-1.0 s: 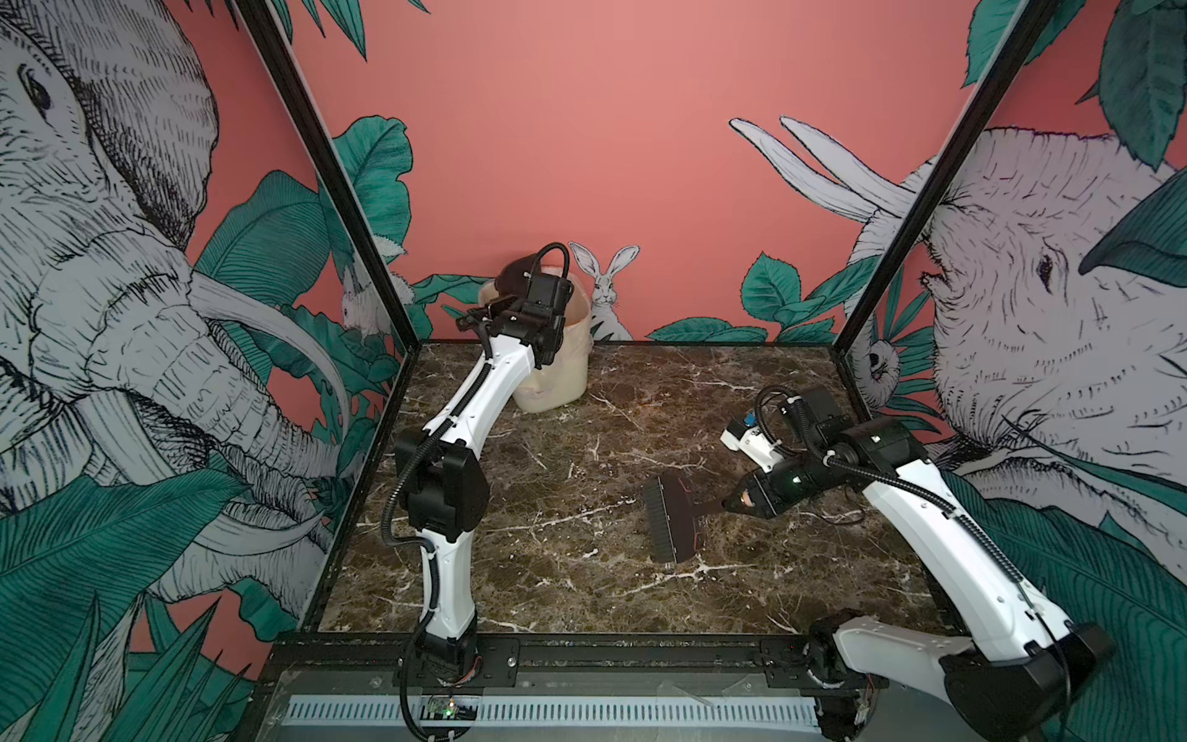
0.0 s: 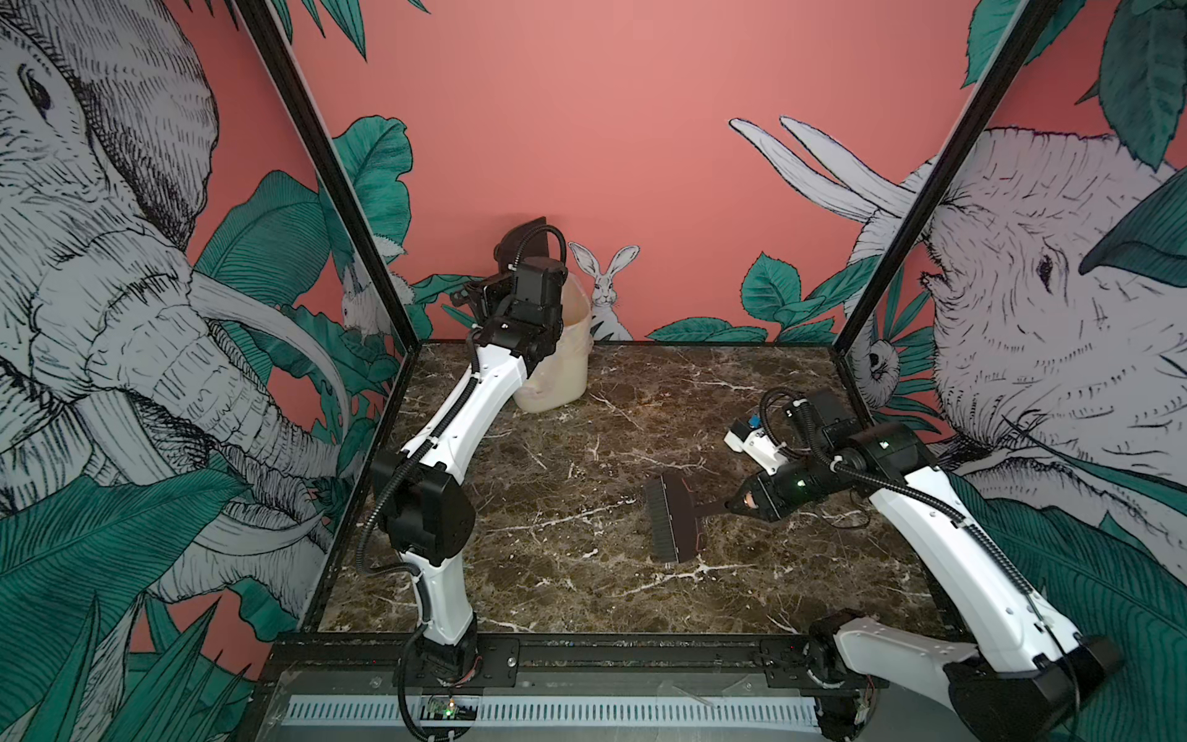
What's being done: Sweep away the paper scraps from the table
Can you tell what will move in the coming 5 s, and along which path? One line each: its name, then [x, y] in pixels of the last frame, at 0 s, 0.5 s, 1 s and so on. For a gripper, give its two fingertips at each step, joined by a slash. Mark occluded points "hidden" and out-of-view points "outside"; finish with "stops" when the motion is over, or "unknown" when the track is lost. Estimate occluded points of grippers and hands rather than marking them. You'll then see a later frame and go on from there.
dark brown dustpan: [516, 256] [545, 271] [618, 356] [612, 403] [613, 409] [617, 421] [624, 450] [625, 468] stops
dark brown hand brush: [681, 514] [699, 489] [725, 432] [723, 425] [722, 442] [720, 452] stops
robot's left gripper: [467, 285]/[470, 297] [487, 304]/[496, 314] [558, 413]/[568, 421] [563, 465]/[573, 472] [569, 470]/[580, 477] [569, 475]/[580, 481] [584, 506]/[594, 512] [586, 511]/[602, 519] [565, 475]/[605, 495] [470, 440]/[519, 453] [455, 439]/[501, 445]
robot's right gripper: [731, 508]/[736, 505] [741, 495]/[747, 493] [764, 441]/[770, 442] [760, 435]/[764, 438] [759, 462]/[766, 469] [755, 484]/[779, 507] [765, 484]/[798, 508] [766, 490]/[802, 513] [762, 473]/[804, 485] [755, 450]/[801, 448] [748, 453]/[791, 447]

